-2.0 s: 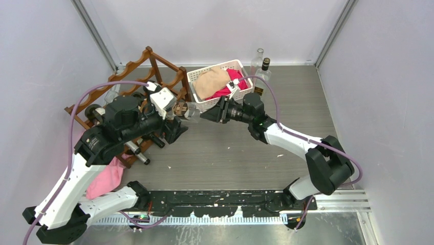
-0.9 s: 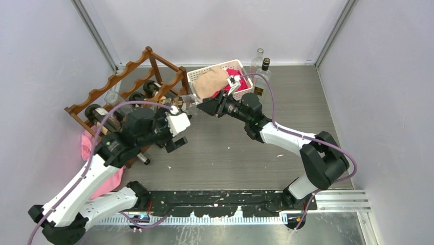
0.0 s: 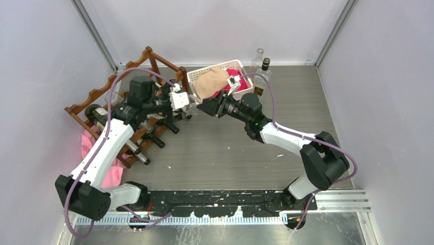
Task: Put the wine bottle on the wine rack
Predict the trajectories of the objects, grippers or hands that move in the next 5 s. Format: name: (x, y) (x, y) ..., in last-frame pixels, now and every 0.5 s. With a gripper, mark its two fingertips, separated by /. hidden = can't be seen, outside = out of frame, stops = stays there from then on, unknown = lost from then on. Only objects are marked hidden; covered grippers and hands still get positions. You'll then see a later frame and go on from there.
clear round bottle with brown and gold label: (184, 106) (184, 109) (185, 113) (194, 128) (202, 146) (209, 153) (211, 156) (211, 156) (210, 157) (210, 158) (207, 164)
robot's left gripper: (181, 92)/(186, 113) (185, 98)/(187, 115) (190, 105)/(190, 120) (206, 124)/(202, 140) (211, 145)/(203, 159) (215, 154)/(207, 167) (217, 152)/(209, 164) (216, 151)/(208, 164) (216, 151)/(208, 165) (218, 144)/(209, 165) (204, 131)/(207, 157)
robot's right gripper: (197, 107)/(200, 106) (197, 107)/(200, 106) (200, 113)/(204, 113) (212, 137)/(221, 132) (221, 157)/(230, 154) (223, 165)/(233, 164) (223, 170)/(231, 170) (223, 173)/(229, 174) (223, 173)/(227, 174) stops

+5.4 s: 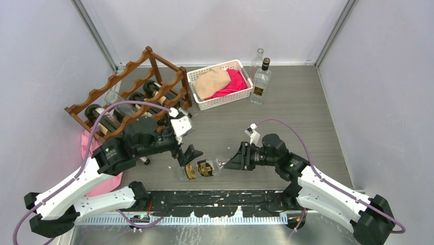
clear round bottle with brown and gold label: (205, 168) (205, 168) (204, 168) (203, 168) (201, 168) (201, 170) (202, 172) (203, 174) (201, 176) (197, 176) (198, 162)
robot's left gripper: (193, 129)/(203, 152) (198, 153)/(200, 176) (206, 154)/(208, 177) (205, 155)/(207, 169) (199, 160)/(198, 175) (199, 163)/(196, 178) (200, 163)/(196, 178) (200, 158)/(197, 178) (198, 145)/(199, 169) (186, 125)/(198, 148) (181, 126)/(194, 147)
robot's right gripper: (225, 166)/(228, 167) (225, 165)/(228, 165) (225, 164)/(228, 165) (225, 163)/(229, 164) (222, 168)/(230, 167) (222, 175)/(228, 173) (221, 182)/(226, 180) (221, 183)/(225, 182) (220, 181)/(224, 181) (217, 174)/(220, 173) (218, 165)/(221, 165)

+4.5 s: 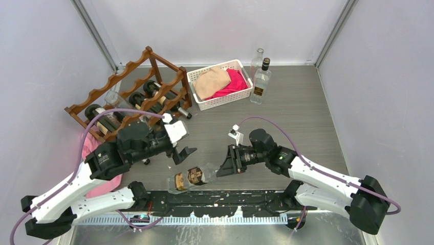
clear round bottle with brown and gold label: (197, 177) (198, 163) (196, 148) (191, 135) (187, 124) (183, 113) (174, 107) (163, 104) (153, 101) (148, 98) (144, 95)
robot's left gripper: (187, 124)/(198, 148) (182, 127)/(195, 149) (164, 102)/(184, 118) (144, 93)/(166, 102) (142, 91)/(164, 98) (141, 92)/(162, 99) (143, 93)/(161, 99) (144, 95)/(161, 99) (138, 92)/(157, 97) stops
robot's right gripper: (217, 174)/(220, 174) (217, 165)/(221, 165) (216, 153)/(219, 153) (208, 139)/(212, 139) (203, 123)/(206, 123) (199, 120)/(202, 121) (192, 116)/(195, 117) (178, 117)/(181, 117) (166, 111)/(170, 111) (163, 105)/(167, 106) (157, 108)/(162, 107)

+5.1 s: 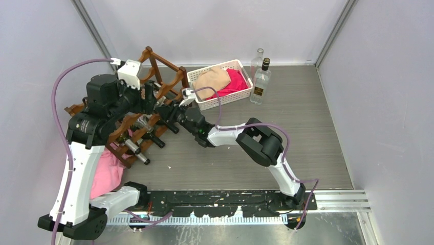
robot's left gripper: (138, 94)/(156, 99) (138, 94)/(156, 99) (137, 94)/(155, 99) (137, 94)/(155, 99) (143, 94)/(163, 100) (156, 102)/(173, 110) (172, 113)/(183, 119) (180, 116)/(186, 120) (183, 117)/(190, 120) stops
robot's right gripper: (156, 108)/(161, 108) (152, 111)/(158, 108) (153, 113)/(159, 110) (150, 113)/(165, 105) (157, 117)/(174, 107) (183, 126)/(200, 113) (232, 107)/(254, 102) (257, 86)/(279, 89) (257, 67)/(277, 71) (257, 67)/(274, 67) (263, 66)/(270, 65)

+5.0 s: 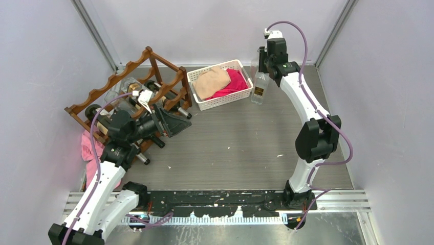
clear square bottle with black cap: (260, 84) (266, 104) (254, 119) (242, 133) (231, 146) (230, 146) (229, 146) (225, 148) (218, 151) (213, 154) (207, 156)
robot's left gripper: (183, 118)/(190, 121) (199, 130)/(205, 139) (209, 145)/(215, 164) (207, 145)/(214, 164) (210, 143)/(216, 163) (218, 141)/(221, 163) (223, 144)/(227, 163) (219, 144)/(221, 158) (204, 150)/(203, 165) (199, 152)/(195, 166) (200, 150)/(196, 165)
robot's right gripper: (263, 66)/(270, 65) (268, 86)/(276, 86) (260, 111)/(266, 111) (251, 123)/(256, 123) (248, 125)/(252, 125) (247, 126)/(251, 126) (246, 125)/(250, 125) (244, 127)/(249, 127) (241, 134)/(250, 133) (235, 152)/(242, 151) (227, 166)/(233, 163)

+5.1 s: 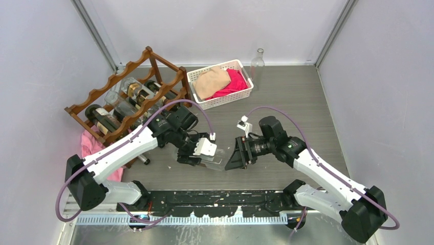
clear square bottle with black cap: (206, 157) (206, 158) (206, 159) (207, 159) (210, 156) (214, 154) (218, 138) (211, 122) (204, 109) (197, 102) (191, 99)
robot's left gripper: (201, 150)/(196, 164) (201, 151)/(195, 165) (200, 153)/(195, 166) (200, 153)/(195, 167) (205, 139)/(199, 162) (200, 126)/(204, 150) (190, 115)/(204, 133) (185, 116)/(201, 132) (181, 113)/(198, 129) stops
robot's right gripper: (226, 167)/(232, 165) (225, 169)/(230, 167) (225, 171)/(227, 169) (225, 170)/(227, 169) (227, 172)/(230, 172) (228, 166)/(231, 166) (233, 147)/(237, 148) (227, 133)/(230, 133) (220, 117)/(223, 118) (212, 112)/(214, 113) (203, 110)/(205, 111)

